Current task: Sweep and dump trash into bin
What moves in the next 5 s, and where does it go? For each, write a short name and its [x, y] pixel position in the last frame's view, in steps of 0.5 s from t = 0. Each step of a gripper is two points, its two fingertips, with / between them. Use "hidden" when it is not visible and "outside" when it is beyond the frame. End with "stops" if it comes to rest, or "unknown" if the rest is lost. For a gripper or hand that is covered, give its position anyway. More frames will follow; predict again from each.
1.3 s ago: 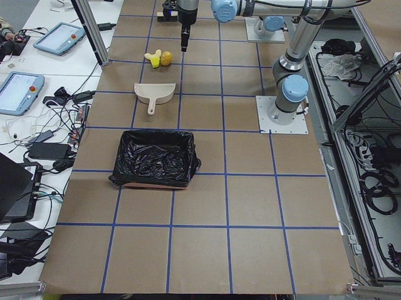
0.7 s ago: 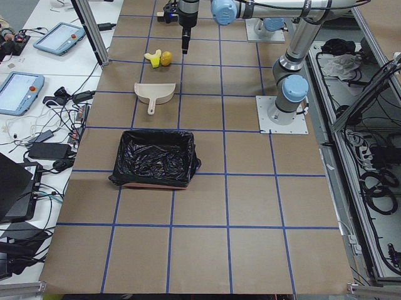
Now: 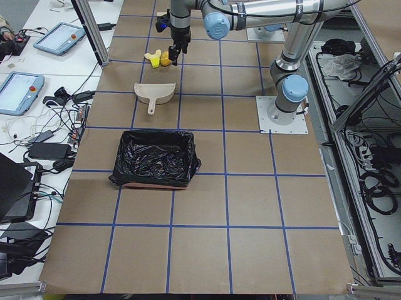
robot's left gripper: [175, 66]/[184, 54] [159, 76]/[175, 70] [149, 90]/[167, 89] [145, 101]/[162, 101] [142, 107]/[159, 107] [143, 108]/[160, 107] [145, 109]/[161, 107] [147, 108]/[161, 107] [151, 109]/[157, 108] stops
robot's right gripper: outside outside outside [189, 6]/outside [190, 13]/[187, 7] [189, 16]/[187, 11] [189, 17]/[188, 12] [189, 17]/[188, 13] [190, 18]/[189, 15] stops

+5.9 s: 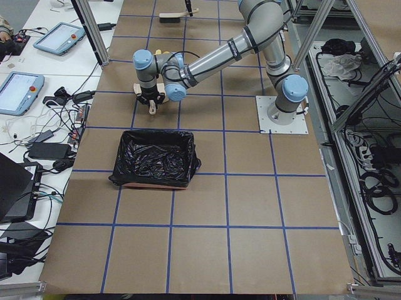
hand brush with black bristles: [174, 16] [174, 16] [174, 16] [173, 17] [170, 19] [168, 23] [166, 30] [166, 37] [165, 43] [165, 48] [165, 53]
robot's right gripper: [191, 19]/[191, 15] [192, 18]/[191, 15] [192, 18]/[192, 15] [192, 17]/[192, 16] [189, 18]/[189, 17] [186, 25]/[186, 23] [183, 33]/[184, 31] [183, 41]/[184, 39] [184, 47]/[185, 45] [184, 52]/[185, 50] [183, 57]/[185, 55]

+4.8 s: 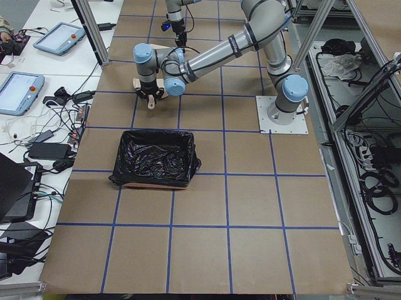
hand brush with black bristles: [165, 51] [165, 57] [164, 62] [162, 68] [161, 73] [161, 77] [161, 79] [161, 76] [162, 69] [162, 62] [163, 41]
yellow-brown toy potato: hidden hidden hidden [161, 75] [161, 77] [160, 81] [160, 83] stops
robot's right gripper: [184, 55]/[185, 53] [183, 59]/[185, 58] [183, 63]/[185, 62] [180, 69]/[182, 67] [179, 76]/[181, 74] [179, 81]/[181, 80] [181, 85]/[183, 84] [180, 83]/[183, 82] [182, 77]/[184, 76] [181, 67]/[184, 67] [179, 49]/[181, 47]

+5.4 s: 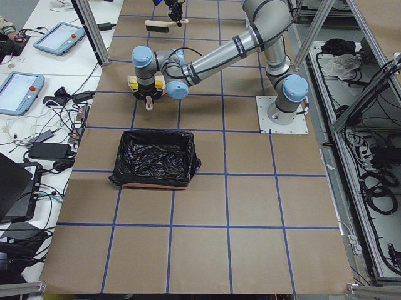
beige dustpan: [148, 88] [145, 94] [144, 103] [151, 119] [158, 135] [164, 149] [169, 155] [172, 158] [172, 160] stops
hand brush with black bristles: [163, 26] [167, 15] [170, 8] [170, 9] [169, 9] [169, 10] [169, 10] [169, 11] stops
yellow sponge: [138, 86] [135, 93] [135, 103] [141, 119] [147, 135] [152, 148] hidden hidden hidden [159, 159] [159, 158]
toy croissant: [140, 82] [137, 88] [136, 97] [141, 113] [146, 129] [150, 142] hidden hidden hidden hidden hidden
yellow-brown toy potato: [157, 84] [154, 90] [155, 99] [162, 115] [170, 131] [176, 145] [179, 149] [180, 151] stops
robot's left gripper: [147, 103]/[153, 103] [144, 109]/[150, 108] [145, 121]/[152, 120] [152, 144]/[160, 142] [160, 165]/[168, 164] [163, 175]/[172, 175] [164, 178]/[172, 178] [157, 176]/[166, 176] [156, 178]/[164, 178] [153, 177]/[161, 177] [149, 175]/[158, 175]
robot's right gripper: [180, 31]/[182, 29] [186, 11]/[187, 9] [189, 8]/[189, 6] [187, 10]/[187, 8] [186, 12]/[186, 10] [187, 12]/[187, 11] [186, 13]/[187, 12] stops

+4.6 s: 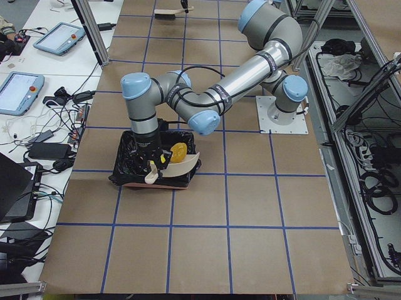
beige dustpan: [172, 163] [170, 163] [169, 163] [168, 163] [167, 163] [166, 161] [163, 159] [156, 131] [149, 96] [148, 82] [151, 86]
yellow sponge: [159, 159] [159, 158] [160, 157] [162, 156] [163, 155] [167, 160] [172, 172] stops
robot's left gripper: [152, 177]/[160, 177] [149, 174]/[158, 174] [146, 168]/[155, 169] [144, 165]/[153, 166] [142, 164]/[151, 164] [138, 161]/[146, 162] [137, 157]/[145, 158] [128, 135]/[136, 138] [129, 101]/[136, 104] [136, 90]/[143, 91] [140, 98]/[146, 99]
robot's right gripper: [187, 16]/[187, 14] [186, 16]/[187, 12] [184, 11]/[186, 5] outside outside [179, 4]/outside [181, 1]/outside outside outside stops

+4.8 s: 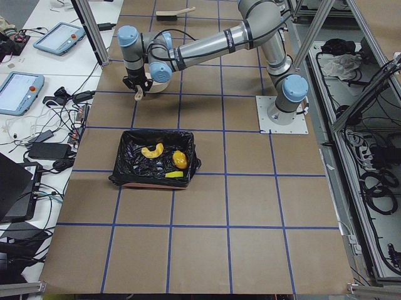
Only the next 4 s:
beige dustpan: [150, 84] [152, 88] [155, 91] [157, 93] stops
robot's left gripper: [138, 94]/[145, 95] [141, 100]/[147, 101] [141, 102]/[147, 103] [143, 105]/[149, 105] [144, 105]/[150, 106] [137, 98]/[152, 100] [139, 79]/[156, 78] [151, 59]/[167, 54] [170, 49]/[178, 38]

